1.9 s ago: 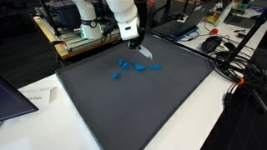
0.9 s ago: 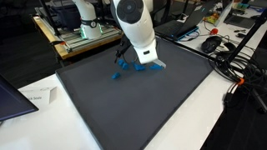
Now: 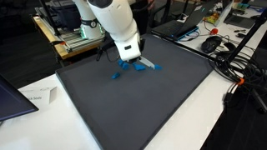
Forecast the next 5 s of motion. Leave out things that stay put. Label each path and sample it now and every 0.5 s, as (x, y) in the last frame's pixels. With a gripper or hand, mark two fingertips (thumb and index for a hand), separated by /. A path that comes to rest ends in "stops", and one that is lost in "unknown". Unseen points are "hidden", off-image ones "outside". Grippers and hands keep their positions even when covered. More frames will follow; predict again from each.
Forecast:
white scraper blade: (146, 63) (138, 57) (130, 52) (132, 48) (134, 43) (140, 39) (139, 41) (138, 44) (139, 45) (142, 48) (143, 54)
gripper: (139, 59)/(139, 59) (130, 54)/(130, 53) (123, 49)/(123, 49) (120, 48)/(121, 47) (129, 40)/(129, 40) (136, 35)/(136, 35) (136, 36)/(136, 36) (134, 41)/(135, 41) (137, 42)/(138, 42) (141, 44)/(142, 44) (142, 51)/(143, 51)

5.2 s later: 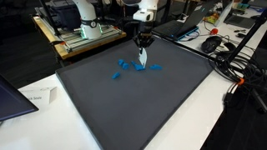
white scraper blade: (143, 57) (142, 62) (141, 63) (141, 65) (141, 66) (141, 69) (139, 73) (141, 70) (146, 61) (150, 52) (151, 49)
gripper: (142, 54)/(142, 54) (141, 58)/(141, 58) (141, 59)/(141, 59) (140, 61)/(140, 61) (140, 62)/(140, 62) (140, 64)/(140, 64) (138, 69)/(138, 68) (139, 67)/(139, 67) (144, 55)/(144, 55) (148, 47)/(148, 46) (146, 45)/(146, 45)

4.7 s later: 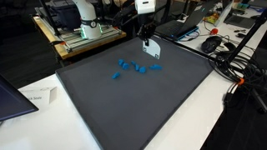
white scraper blade: (152, 49) (150, 50) (151, 55) (152, 59) (153, 62) (153, 60) (151, 52) (148, 53) (141, 54) (136, 53) (129, 49)
gripper: (147, 46)/(148, 45) (145, 46)/(146, 46) (145, 51)/(146, 51) (146, 57)/(146, 56) (146, 60)/(146, 59) (147, 56)/(148, 56) (145, 49)/(145, 49) (143, 49)/(144, 49) (137, 50)/(138, 50) (134, 49)/(134, 49) (127, 46)/(128, 46)

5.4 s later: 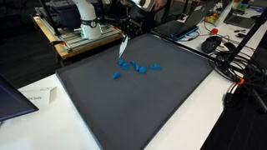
white scraper blade: (123, 46) (126, 46) (130, 51) (135, 57) (140, 63) (145, 68) (147, 66) (150, 58) (146, 52) (141, 47) (134, 47)
human hand: (154, 10)/(157, 10) (156, 10)/(158, 10) (146, 8)/(147, 9) (136, 6)/(135, 7) (126, 4)/(124, 6) (124, 4)/(122, 6) (124, 4)/(122, 5) outside outside (152, 8)/(155, 9) (151, 8)/(154, 9)
gripper: (124, 42)/(124, 42) (127, 43)/(127, 43) (132, 45)/(133, 46) (136, 51)/(136, 52) (140, 59)/(141, 59) (144, 64)/(144, 64) (144, 61)/(145, 61) (146, 54)/(146, 54) (142, 46)/(142, 46) (137, 43)/(137, 43) (129, 43)/(130, 43)

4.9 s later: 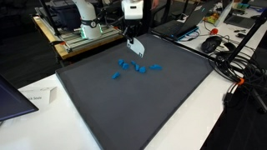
white scraper blade: (136, 47) (129, 45) (126, 44) (125, 44) (125, 47) (126, 51) (127, 55) (127, 58) (127, 60) stops
gripper: (131, 44)/(132, 43) (125, 41)/(125, 41) (120, 39)/(120, 39) (120, 39)/(120, 39) (121, 42)/(121, 42) (121, 48)/(121, 47) (123, 53)/(123, 52) (123, 56)/(123, 56) (122, 57)/(123, 57) (122, 58)/(123, 58) (122, 60)/(122, 59)

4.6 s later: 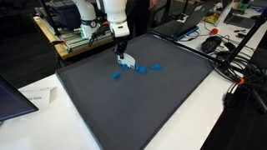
white scraper blade: (126, 61) (126, 62) (125, 62) (123, 62) (119, 59) (115, 55) (118, 51) (117, 50) (117, 50) (116, 50) (121, 50)
small blue dough piece: (125, 67) (125, 67) (124, 67) (123, 67) (119, 68) (114, 68) stops
gripper: (122, 59)/(123, 58) (122, 60)/(122, 59) (121, 61)/(121, 61) (118, 62)/(118, 61) (109, 62)/(110, 61) (109, 55)/(109, 54) (112, 49)/(113, 49) (112, 47)/(113, 46) (113, 45)/(113, 45) (113, 45)/(114, 45) (120, 46)/(121, 46)

